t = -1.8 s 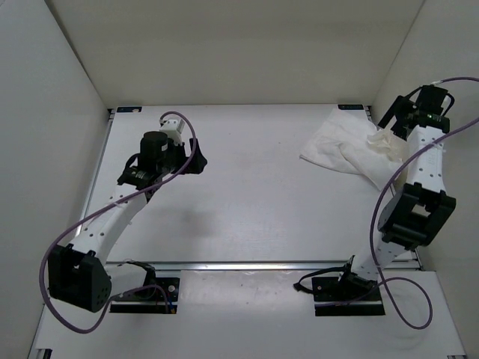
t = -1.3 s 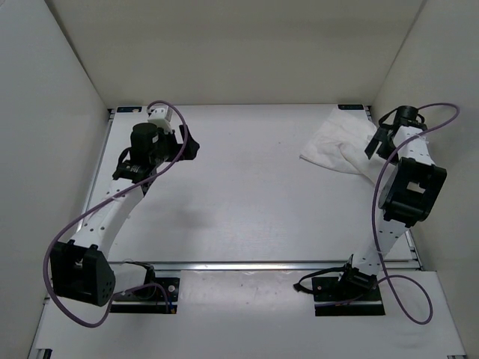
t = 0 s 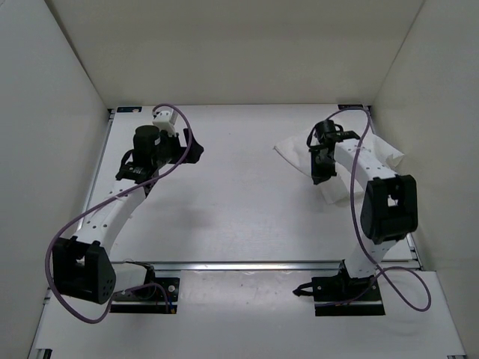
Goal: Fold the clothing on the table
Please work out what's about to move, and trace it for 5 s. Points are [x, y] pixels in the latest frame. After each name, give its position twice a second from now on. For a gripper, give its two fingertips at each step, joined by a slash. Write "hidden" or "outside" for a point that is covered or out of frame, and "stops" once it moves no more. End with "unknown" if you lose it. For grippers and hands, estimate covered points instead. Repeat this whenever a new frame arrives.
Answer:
white pleated skirt: [344, 156] [344, 156] [344, 156] [344, 156] [301, 155] [265, 164] [268, 186] [267, 208] [266, 217] stops
robot's left gripper: [181, 146]/[204, 147] [190, 149]/[213, 152] [183, 148]/[207, 151] [175, 154]/[200, 155] [170, 153]/[196, 154] [161, 153]/[188, 151] [156, 147]/[183, 145] [194, 155]/[216, 160] [216, 173]/[236, 178] [226, 155]/[243, 156] [234, 153]/[249, 153]
robot's right gripper: [315, 183]/[315, 183] [305, 163]/[329, 167] [274, 151]/[294, 149] [282, 151]/[286, 150] [264, 146]/[265, 146] [262, 99]/[262, 99] [275, 176]/[297, 176] [282, 170]/[303, 171] [308, 180]/[330, 184] [311, 178]/[328, 182] [313, 175]/[321, 177]

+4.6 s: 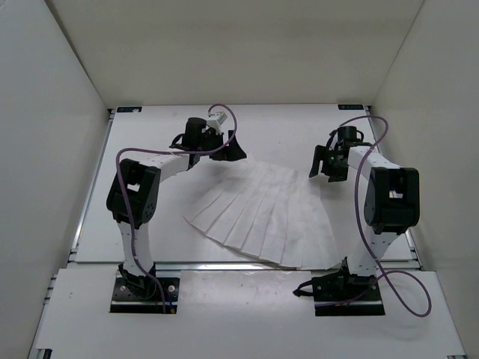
white pleated skirt: [266, 217] [266, 217] [265, 217] [260, 218] [264, 215] [270, 198] [248, 118] [246, 154] [243, 184] [237, 180] [237, 180]
robot's left gripper: [230, 155]/[246, 156] [235, 151]/[250, 152] [234, 153]/[250, 154] [233, 158]/[247, 158] [239, 163]/[243, 163] [235, 153]/[236, 153] [212, 44]/[212, 45] [213, 195]/[213, 195] [204, 150]/[204, 150] [171, 171]/[192, 164] [193, 173]/[210, 171]
robot's right gripper: [310, 176]/[326, 180] [313, 175]/[320, 177] [308, 177]/[308, 177] [305, 177]/[305, 177] [302, 175]/[302, 175] [304, 145]/[304, 145] [309, 73]/[309, 73] [297, 193]/[297, 193] [287, 138]/[287, 138] [288, 148]/[309, 149] [282, 164]/[300, 164]

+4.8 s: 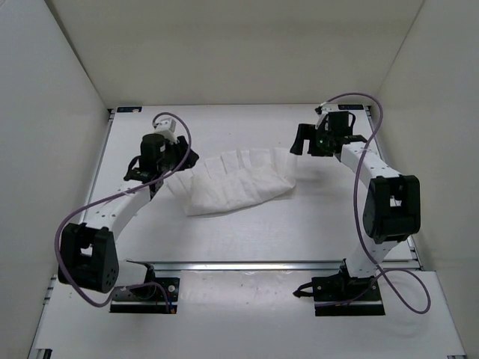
white pleated skirt: [237, 180] [237, 180] [237, 180] [237, 180] [236, 179] [233, 176] [228, 172] [228, 172] [228, 173] [228, 172] [229, 178]
robot's left gripper: [187, 157]/[200, 155] [178, 182]/[198, 177] [184, 183]/[203, 177] [189, 187]/[205, 181] [199, 181]/[199, 181] [198, 169]/[199, 169] [197, 163]/[198, 163] [196, 170]/[197, 170] stops
robot's right gripper: [291, 152]/[310, 153] [271, 161]/[288, 160] [262, 168]/[277, 168] [268, 169]/[270, 169] [270, 169]/[270, 169] [272, 154]/[272, 154] [272, 149]/[276, 149] [260, 157]/[271, 157] [254, 157]/[264, 157] [261, 159]/[261, 159] [265, 166]/[266, 166]

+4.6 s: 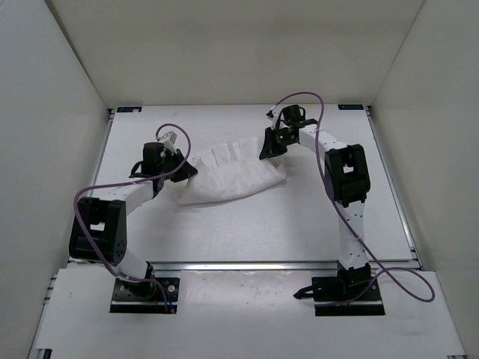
white pleated skirt: [228, 172] [229, 179] [229, 187] [228, 186] [224, 181] [229, 197] [231, 206] [231, 207] [231, 207] [225, 199] [215, 184]
robot's left gripper: [196, 171]/[197, 171] [197, 176]/[198, 175] [197, 183]/[198, 183] [197, 183]/[198, 183] [196, 176]/[197, 176] [194, 187]/[195, 187] [196, 205]/[197, 205] [196, 206]/[197, 206] [196, 207]/[196, 207] [195, 185]/[196, 185] [186, 175]/[187, 175]
robot's right gripper: [261, 158]/[261, 158] [266, 169]/[268, 169] [260, 172]/[265, 172] [263, 174]/[265, 174] [263, 166]/[263, 166] [276, 185]/[276, 185] [271, 192]/[279, 192] [263, 192]/[271, 192] [265, 195]/[266, 195] [266, 176]/[266, 176] [260, 136]/[260, 136]

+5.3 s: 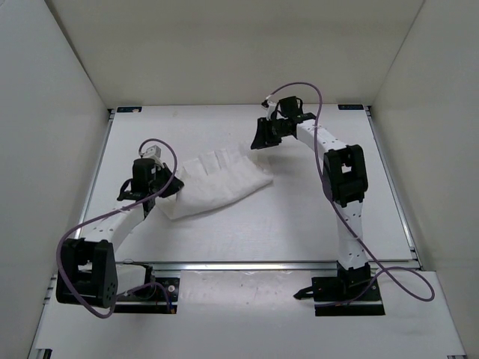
white pleated skirt: [212, 180] [210, 185] [210, 185] [211, 185] [213, 184] [218, 184] [225, 192] [229, 196] [229, 195] [232, 192] [240, 186]
robot's left gripper: [181, 183]/[182, 183] [163, 204]/[182, 190] [178, 182]/[178, 182] [187, 200]/[187, 200] [184, 206]/[184, 206] [201, 202]/[201, 202] [197, 212]/[197, 212] [201, 214]/[201, 214] [200, 214]/[200, 214] [213, 209]/[213, 209] [226, 205]/[226, 205]
robot's right gripper: [252, 148]/[256, 148] [255, 152]/[266, 152] [256, 171]/[268, 170] [254, 177]/[267, 176] [255, 179]/[255, 179] [269, 185]/[269, 185] [279, 192]/[296, 193] [270, 196]/[289, 196] [272, 194]/[277, 194] [287, 183]/[287, 183] [266, 169]/[266, 169]

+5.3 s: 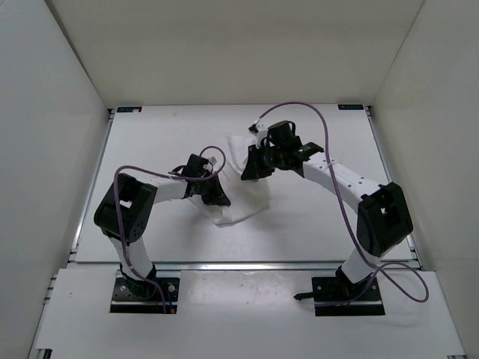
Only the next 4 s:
white pleated skirt: [236, 187] [225, 191] [222, 190] stops
robot's left gripper: [229, 203]/[229, 203] [223, 202]/[223, 202] [212, 194]/[212, 193] [201, 183]/[203, 182] [193, 197]/[193, 196] [183, 191]/[190, 187] [223, 191]/[223, 191] [220, 209]/[220, 209] [210, 215]/[210, 215]
robot's right gripper: [241, 179]/[241, 179] [220, 193]/[233, 189] [242, 173]/[251, 172] [233, 191]/[233, 191] [214, 181]/[215, 181] [209, 188]/[209, 188] [260, 153]/[260, 153] [236, 190]/[236, 190] [243, 200]/[243, 200]

